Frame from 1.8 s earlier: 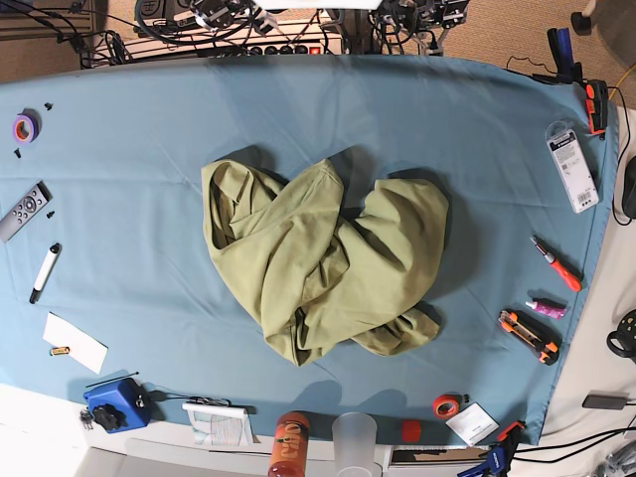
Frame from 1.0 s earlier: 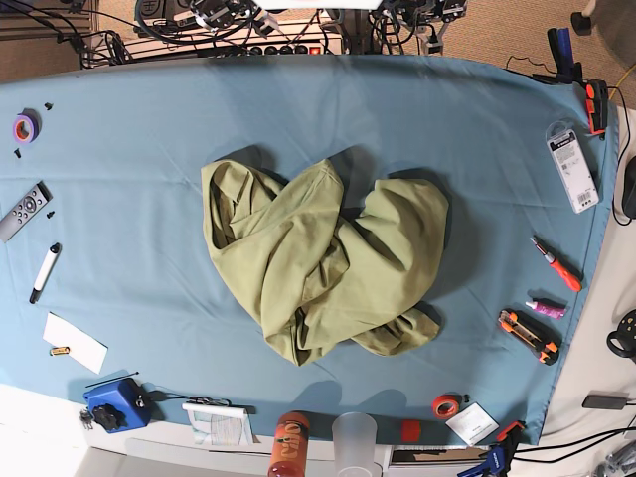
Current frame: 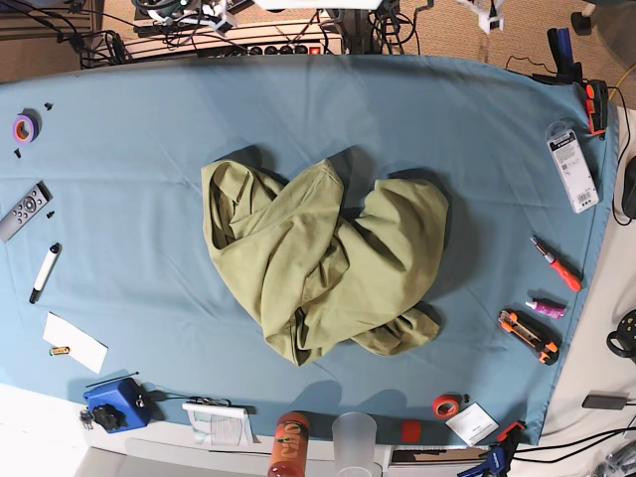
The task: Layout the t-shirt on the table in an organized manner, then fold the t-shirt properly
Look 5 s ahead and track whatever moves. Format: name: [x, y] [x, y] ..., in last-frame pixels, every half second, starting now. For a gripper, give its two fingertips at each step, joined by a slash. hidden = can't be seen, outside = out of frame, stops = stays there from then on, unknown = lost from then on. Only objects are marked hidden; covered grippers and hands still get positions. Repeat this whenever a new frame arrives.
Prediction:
olive green t-shirt: [326, 262] [326, 262] [326, 262] [326, 262] [326, 262] [326, 262] [326, 262] [327, 262] [321, 263] [316, 264] [312, 265]
robot's left gripper: outside outside outside [470, 34]/[469, 33] [478, 121]/[477, 121] [480, 154]/[449, 145] [483, 180]/[453, 170] [483, 187]/[453, 178] [363, 190]/[335, 171] [301, 200]/[272, 180] [368, 216]/[337, 203]
robot's right gripper: outside outside outside [125, 69]/[124, 69] [88, 122]/[87, 122] [107, 152]/[84, 162] [191, 167]/[173, 175] [236, 173]/[229, 176] [194, 206]/[192, 206] [194, 202]/[192, 202] [181, 202]/[179, 203]

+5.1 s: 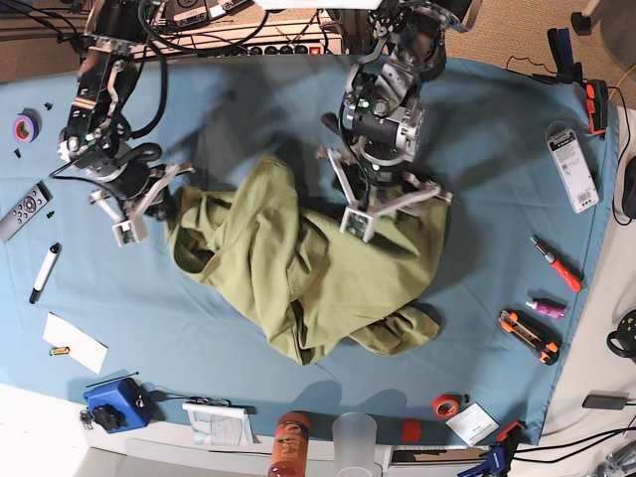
olive green t-shirt: [311, 265] [297, 267] [285, 284] [282, 290] [283, 278] [267, 266] [264, 263] [264, 263] [264, 263] [258, 270] [274, 267]
robot's left gripper: [392, 224]/[360, 213] [414, 226]/[383, 218] [411, 223]/[410, 223] [454, 262]/[453, 261] [495, 223]/[494, 223] [487, 211]/[482, 211] [429, 200]/[406, 196] [395, 184]/[373, 181] [374, 195]/[352, 193] [360, 204]/[359, 203] [440, 247]/[438, 246]
robot's right gripper: [176, 206]/[174, 206] [147, 225]/[146, 225] [130, 235]/[128, 236] [82, 293]/[80, 294] [85, 269]/[83, 269] [101, 223]/[86, 226] [98, 233]/[83, 235] [98, 233]/[83, 235] [98, 233]/[83, 235] [85, 242]/[83, 242] [43, 266]/[42, 266]

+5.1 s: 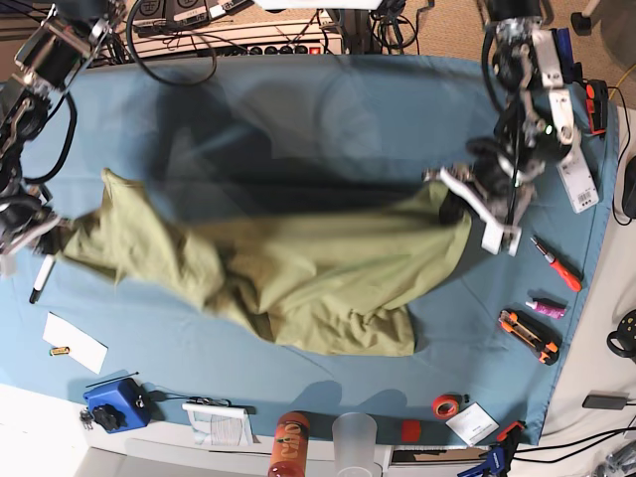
olive green t-shirt: [278, 265] [289, 241] [290, 241] [288, 244] [284, 250] [279, 260] [270, 280] [278, 273] stops
robot's left gripper: [449, 228]/[447, 228] [446, 197]/[445, 197] stops
robot's right gripper: [54, 246]/[53, 245] [93, 185]/[76, 185] [125, 197]/[110, 200] [184, 149]/[169, 155] [182, 209]/[180, 210] [129, 278]/[126, 278] [115, 338]/[113, 337] [73, 341]/[60, 335] [57, 223]/[45, 218] [74, 238]/[55, 243] [101, 248]/[84, 254]

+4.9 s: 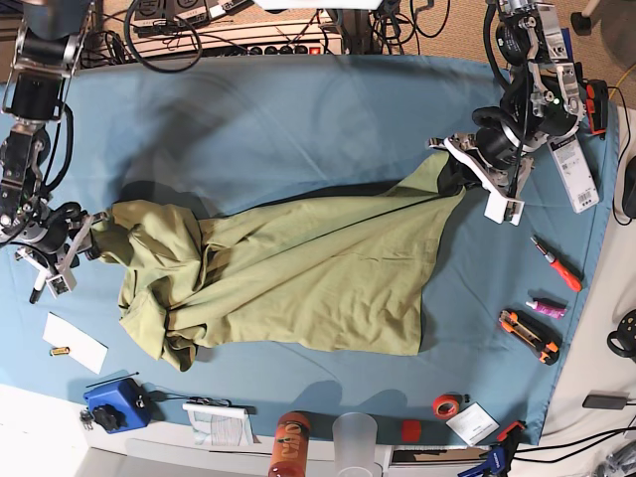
olive green t-shirt: [278, 273] [279, 273] [278, 273] [278, 273] [283, 274] [286, 275] [291, 271] [296, 256] [291, 225] [289, 219] [280, 208]
robot's left gripper: [447, 197]/[446, 197] [448, 199]/[446, 199] [447, 199]/[446, 199] [448, 199]/[446, 199] [448, 199]/[446, 199] [450, 198]/[448, 198] [450, 197]/[448, 197] [445, 177]/[444, 177] [458, 138]/[456, 137] [460, 134]/[459, 134] [461, 134]/[459, 133]
robot's right gripper: [98, 247]/[81, 254] [116, 228]/[116, 229] [48, 261]/[48, 261] [124, 222]/[111, 224] [173, 209]/[158, 219] [195, 231]/[193, 232] [146, 234]/[144, 235] [123, 208]/[121, 209] [123, 160]/[121, 160] [111, 155]/[109, 155] [105, 127]/[93, 131]

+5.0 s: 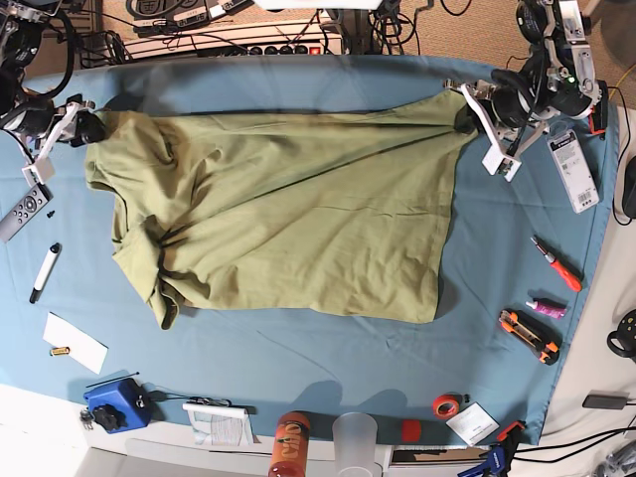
robot's left gripper: [461, 134]/[459, 133] [461, 135]/[460, 135] [460, 138]/[459, 138] [460, 137]/[459, 136] [466, 125]/[464, 125] [471, 122]/[470, 122] [467, 129]/[465, 128] [466, 135]/[465, 134] stops
robot's right gripper: [105, 127]/[93, 131] [46, 186]/[32, 189] [92, 165]/[77, 170] [87, 166]/[86, 166] [59, 152]/[58, 152] [69, 140]/[60, 138] [56, 208]/[47, 208] [127, 245]/[115, 255] [171, 225]/[161, 238] [163, 215]/[152, 227] [121, 258]/[120, 260]

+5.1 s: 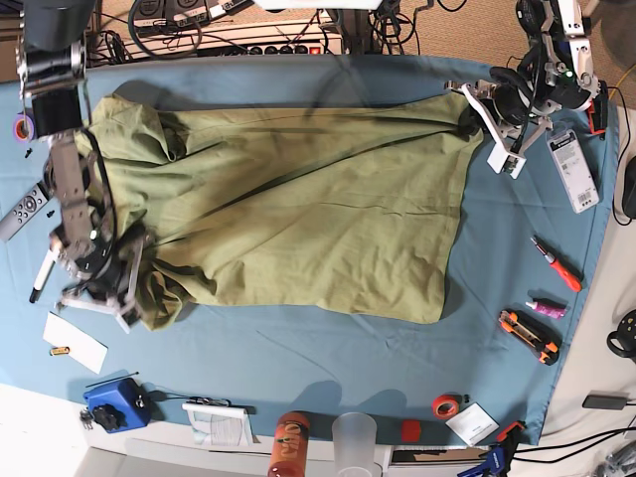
olive green t-shirt: [273, 206] [273, 206] [273, 206] [272, 206] [275, 209] [282, 217] [295, 254] [303, 248] [308, 252] [304, 250] [303, 250]
robot's left gripper: [466, 136]/[464, 135] [480, 134]/[454, 126] [490, 237]/[460, 228] [443, 299]/[417, 292] [435, 314]/[414, 310] [439, 332]/[438, 332] [475, 356]/[474, 356] [503, 361]/[502, 361] [505, 369]/[491, 368] [505, 357]/[480, 357] [502, 326]/[476, 321]
robot's right gripper: [119, 285]/[117, 286] [106, 265]/[105, 265] [106, 263]/[104, 264] [105, 262]/[104, 263] [104, 263]/[103, 264] [104, 283]/[103, 283] [93, 303]/[91, 304] [108, 302]/[106, 302] [116, 320]/[115, 320] [107, 331]/[94, 333] [107, 290]/[94, 293]

